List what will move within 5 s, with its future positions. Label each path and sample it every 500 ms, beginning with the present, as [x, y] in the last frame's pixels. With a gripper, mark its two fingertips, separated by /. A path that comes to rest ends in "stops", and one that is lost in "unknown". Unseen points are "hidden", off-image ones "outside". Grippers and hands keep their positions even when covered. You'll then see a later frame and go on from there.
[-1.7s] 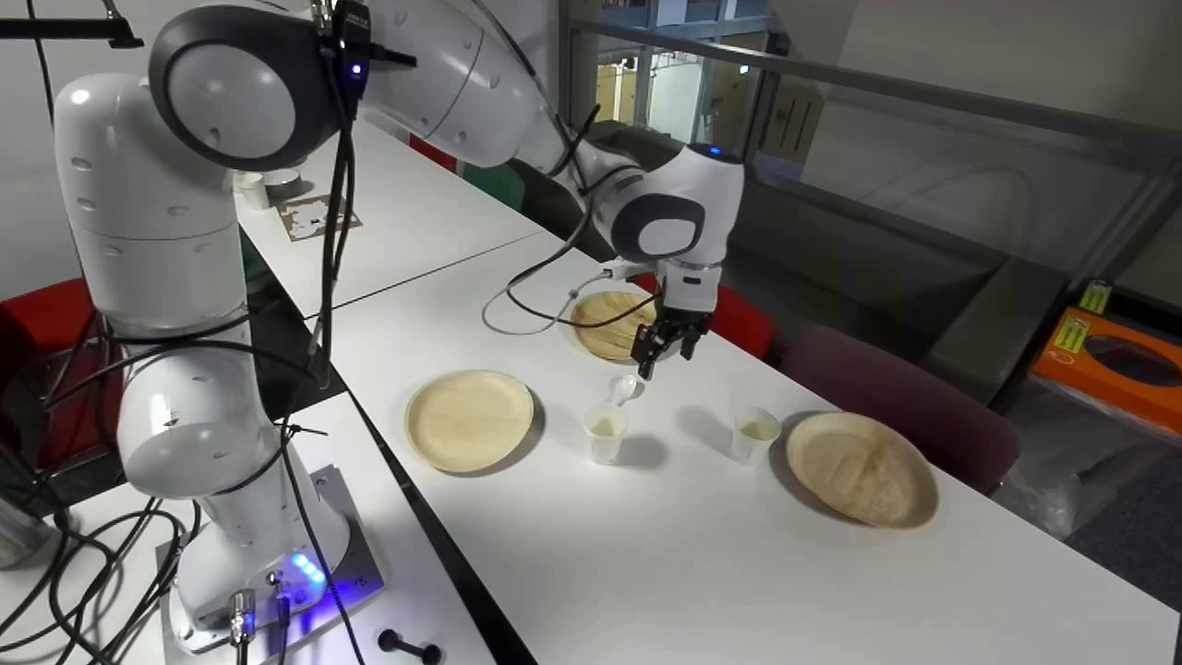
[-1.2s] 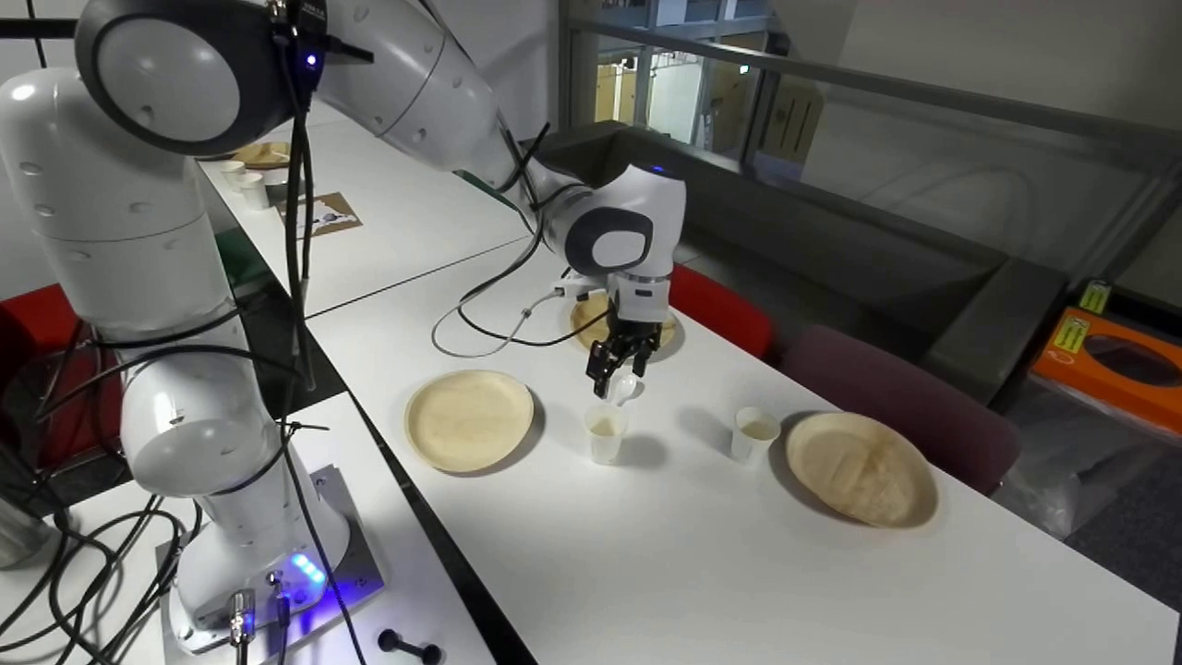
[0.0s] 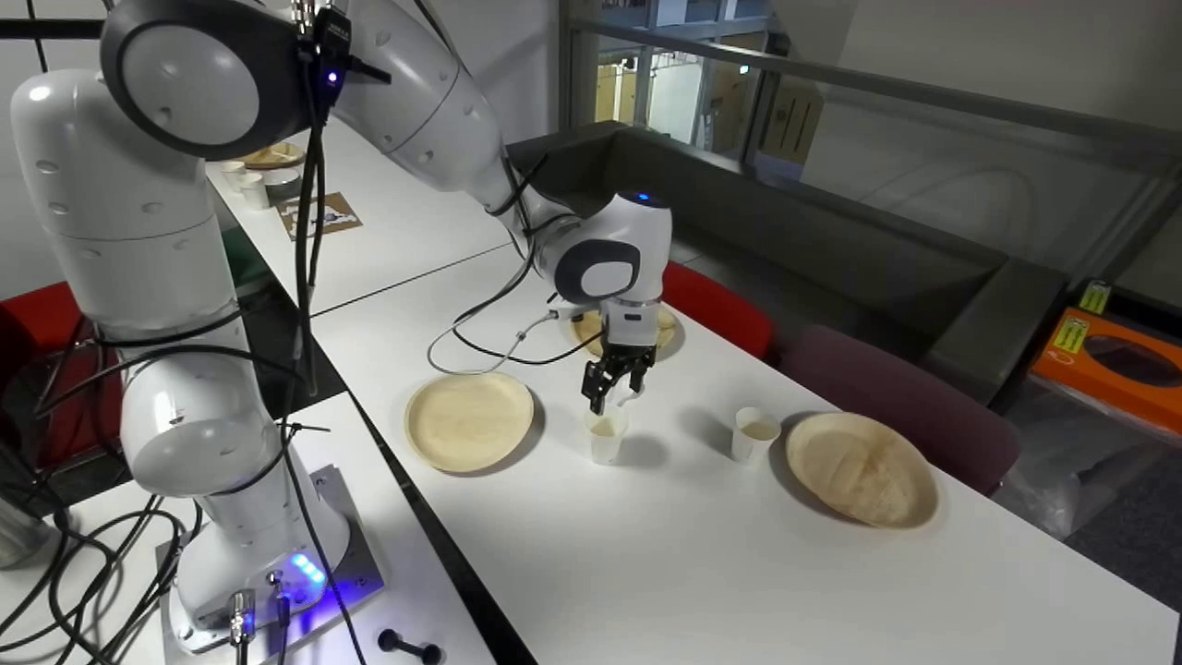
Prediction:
gripper: [600, 414]/[634, 392] [601, 432]/[636, 411] [601, 439]/[630, 422] [599, 436]/[629, 418] [610, 432]/[631, 419] [620, 426]/[634, 416] [624, 424]/[630, 420] [616, 428]/[637, 414] [617, 430]/[634, 418] [619, 428]/[626, 423] [622, 425]/[623, 425]

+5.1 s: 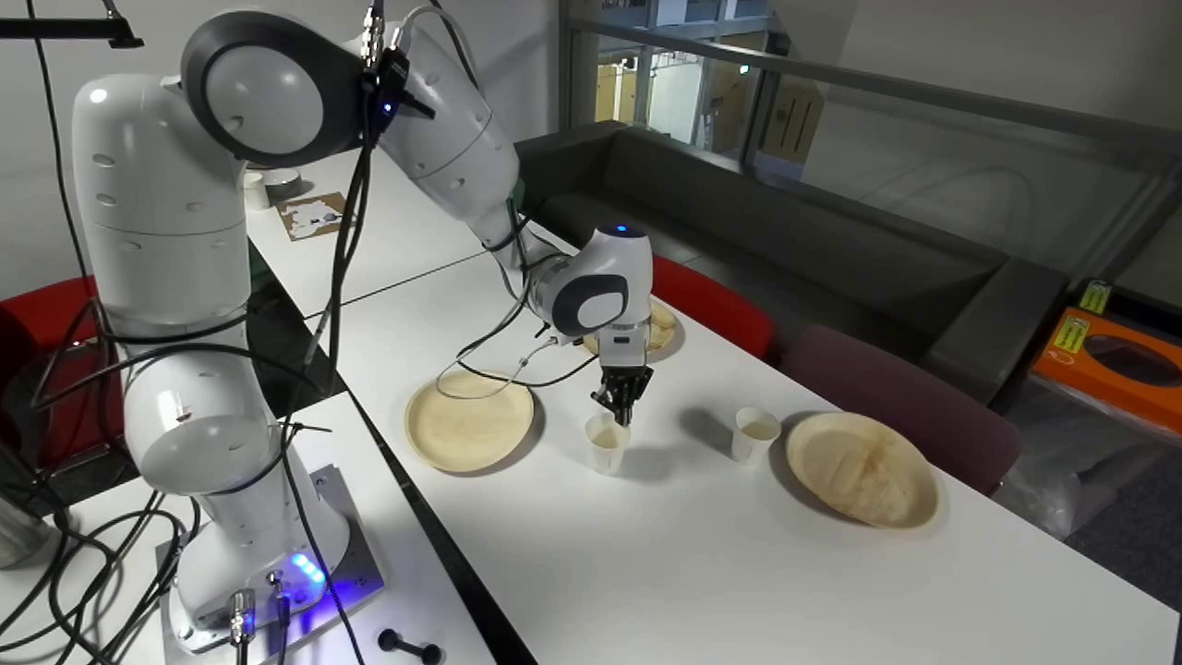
white paper cup: [608, 441] [590, 431] [572, 420] [550, 413] [549, 443] [575, 468] [615, 466] [639, 450] [633, 427] [604, 401] [586, 434]
white paper cup: [608, 447] [589, 436] [569, 425] [547, 417] [545, 446] [572, 472] [612, 470] [637, 454] [632, 433] [604, 406] [584, 439]
gripper: [624, 424]/[625, 423] [660, 407]/[660, 406] [607, 395]/[608, 394] [570, 401]/[571, 401] [552, 426]/[553, 426] [605, 475]/[605, 475] [640, 465]/[641, 465] [662, 441]/[662, 440] [677, 411]/[678, 411] [627, 386]/[628, 385] [593, 386]/[593, 385]

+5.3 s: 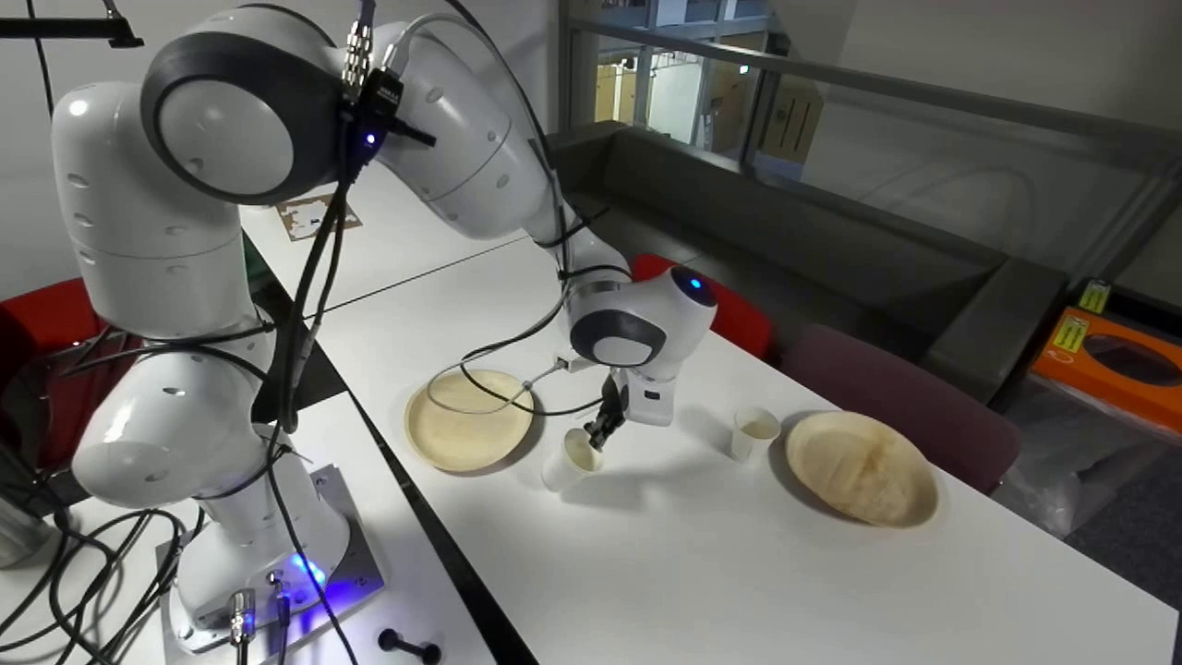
white paper cup: [574, 458] [597, 505] [632, 490] [660, 463] [665, 440] [660, 419] [651, 409] [643, 400] [626, 377] [579, 348] [549, 333]
white paper cup: [571, 464] [591, 510] [629, 495] [656, 469] [664, 450] [663, 435] [654, 432] [644, 430] stops
gripper: [595, 447]/[596, 446] [625, 503]/[626, 503] [655, 493]/[656, 493] [689, 457]/[689, 456] [685, 422]/[686, 421] [680, 399]/[681, 399] [646, 401]/[647, 400] [657, 388]/[658, 387] [651, 356]/[652, 355] [587, 327]/[588, 326] [556, 310]/[557, 310]

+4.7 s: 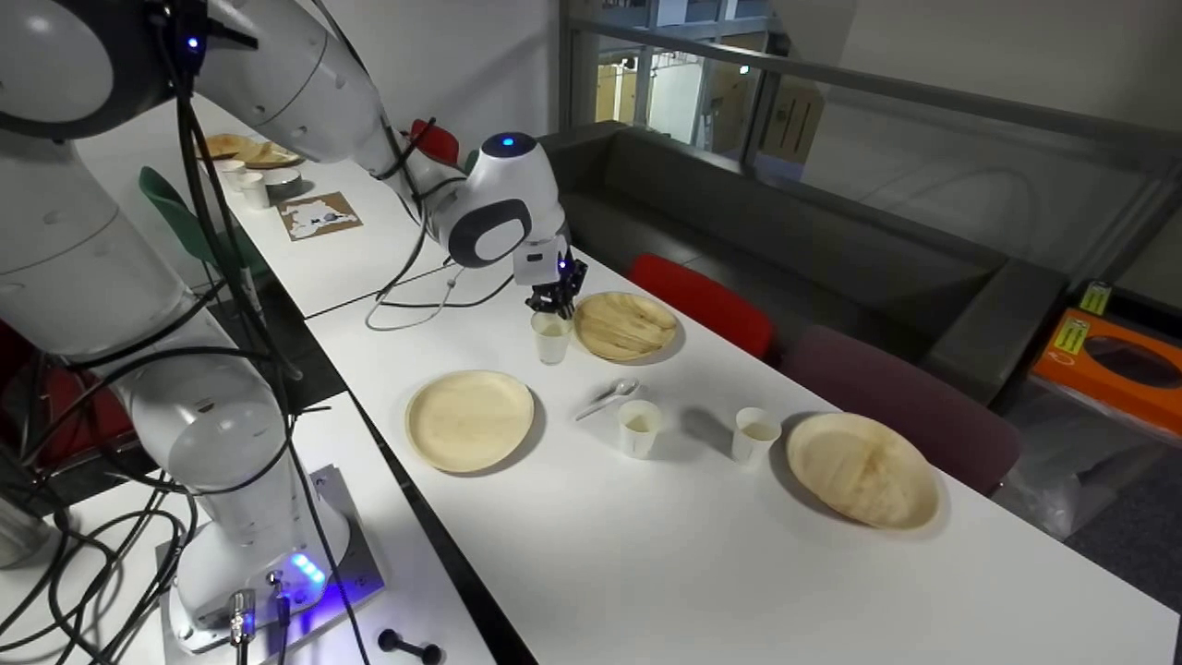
white paper cup: [550, 336] [548, 330] [544, 321] [534, 305] [540, 298] [551, 300] [545, 304] [538, 301] [545, 296] [547, 303] [547, 307]
gripper: [569, 317]/[570, 316] [551, 309]/[552, 309] [558, 302]/[559, 302] [536, 284]/[536, 283] [541, 277]/[541, 277] [554, 280]/[554, 279] [541, 284]/[541, 283] [535, 282]/[535, 281] [543, 276]/[542, 276] [544, 283]/[544, 283] [543, 288]/[543, 288]

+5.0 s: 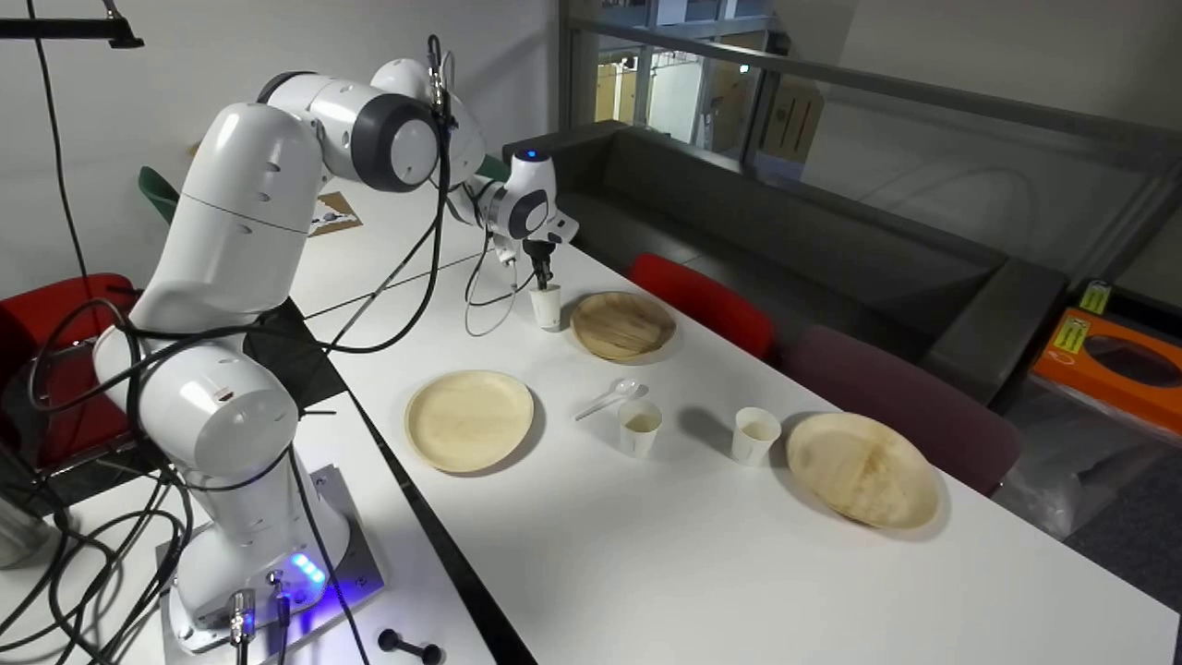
white paper cup: [547, 307] [545, 303] [540, 294] [536, 284] stops
gripper: [543, 288]/[543, 288] [542, 286]/[542, 285] [540, 275]/[539, 274] [545, 279]/[538, 264] [551, 282]/[539, 259] [557, 290]/[546, 266] [556, 301]/[546, 277] [587, 303]/[582, 277] [633, 361]/[635, 333] [646, 414]/[633, 386] [642, 415]/[627, 389]

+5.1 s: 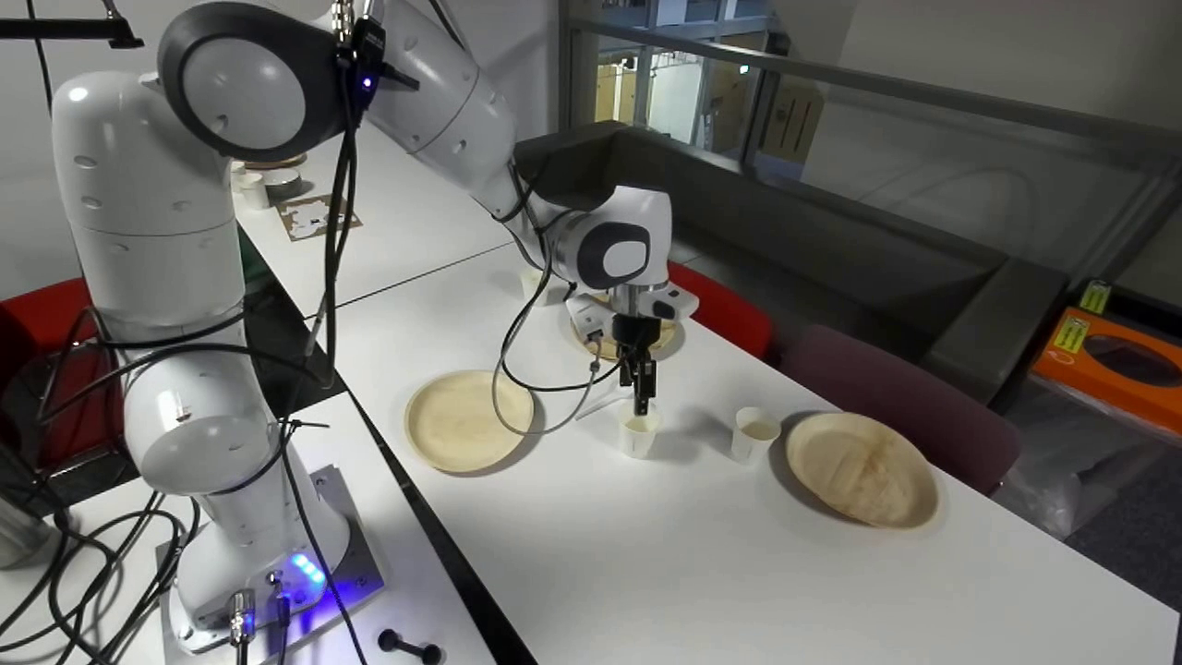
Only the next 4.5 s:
white paper cup: [639, 429] [639, 429] [639, 429] [639, 430] [636, 434] [626, 440] [612, 448] [599, 454] [585, 451] [582, 438]
gripper: [642, 415]/[627, 388] [645, 405]/[628, 379] [638, 414]/[621, 388] [632, 416]/[623, 404] [627, 413]/[626, 412] [622, 416]/[621, 415] [610, 423]/[609, 422] [588, 430]/[588, 429] [574, 429]/[573, 428] [570, 417]/[569, 416]

